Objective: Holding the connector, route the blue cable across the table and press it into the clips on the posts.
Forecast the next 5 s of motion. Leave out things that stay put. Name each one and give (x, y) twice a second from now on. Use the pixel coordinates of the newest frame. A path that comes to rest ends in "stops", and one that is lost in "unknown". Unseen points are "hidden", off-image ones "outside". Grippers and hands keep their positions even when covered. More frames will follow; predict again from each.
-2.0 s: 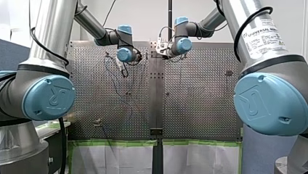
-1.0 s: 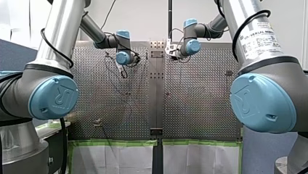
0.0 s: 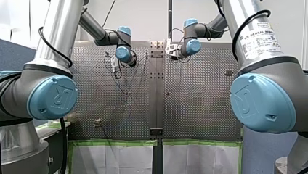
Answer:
robot's left gripper: (134, 61) (136, 58) (138, 46) (146, 46) (154, 47) (159, 50) (160, 50) (160, 55) (158, 55) stops

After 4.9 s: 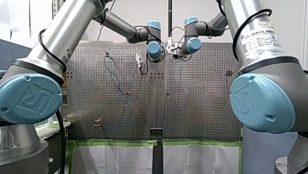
blue cable with connector: (126, 90) (126, 90) (127, 91) (128, 91) (129, 92) (130, 92) (131, 92) (131, 91) stops
robot's left gripper: (157, 57) (155, 63) (156, 70) (157, 78) (160, 92) (163, 92) (164, 96) (163, 94) (156, 92) (155, 92) (154, 95)
robot's right gripper: (175, 55) (175, 58) (176, 68) (179, 78) (180, 89) (182, 94) (184, 93) (187, 93) (188, 94) (190, 91) (194, 91)

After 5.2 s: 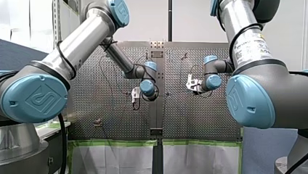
robot's left gripper: (154, 96) (158, 88) (171, 83) (181, 91) (184, 96) (183, 92) (180, 94) (182, 95) (183, 92) (180, 92) (180, 92)
robot's right gripper: (195, 92) (197, 93) (199, 92) (197, 92) (197, 92) (197, 92) (197, 92) (197, 92) (196, 92) (197, 91) (197, 83)

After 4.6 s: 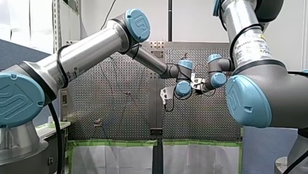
blue cable with connector: (134, 88) (134, 88) (135, 87) (136, 85) (137, 83) (138, 82) stops
robot's left gripper: (180, 92) (180, 92) (180, 90) (176, 76) (180, 71) (184, 64) (184, 57) (182, 54) (182, 57) (182, 58) (177, 58)
robot's right gripper: (197, 91) (196, 81) (196, 80) (197, 67) (199, 61) (200, 59) (199, 55) (199, 49) (199, 51) (199, 52) (201, 55)

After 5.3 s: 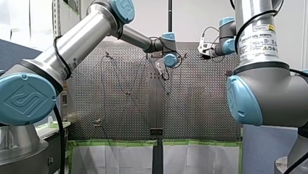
robot's left gripper: (176, 58) (176, 59) (176, 60) (177, 62) (182, 55) (175, 46) (167, 38) (163, 34) (162, 45) (160, 53) (157, 61)

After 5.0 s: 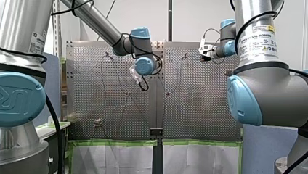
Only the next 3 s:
robot's left gripper: (157, 61) (153, 69) (147, 83) (145, 86) stops

